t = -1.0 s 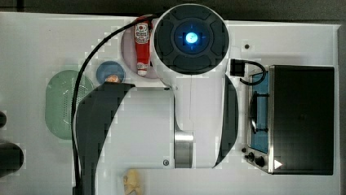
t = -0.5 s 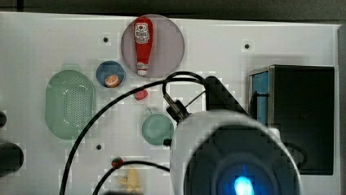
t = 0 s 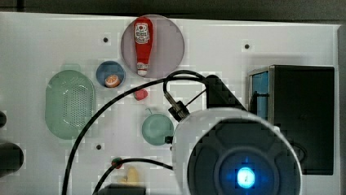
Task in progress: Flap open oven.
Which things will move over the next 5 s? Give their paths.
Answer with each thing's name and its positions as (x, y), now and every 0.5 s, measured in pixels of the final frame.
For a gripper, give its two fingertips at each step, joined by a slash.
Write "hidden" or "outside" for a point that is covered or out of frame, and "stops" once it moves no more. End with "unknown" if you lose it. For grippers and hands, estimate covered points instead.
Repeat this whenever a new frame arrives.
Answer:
blue oven door with black handle: (259, 113) hidden (259, 113) (259, 113) (259, 113) (259, 113) (256, 113) (248, 112) (238, 111) (230, 110) (229, 110)
gripper: (202, 140)/(189, 124) (216, 133)/(207, 123) (260, 120)/(250, 116) (279, 112)/(269, 110) (268, 119)/(259, 118) (269, 118)/(260, 117) (268, 116)/(259, 116) (254, 113)/(245, 113) (230, 110)/(223, 111) (210, 115)/(204, 115) (207, 108)/(201, 107)

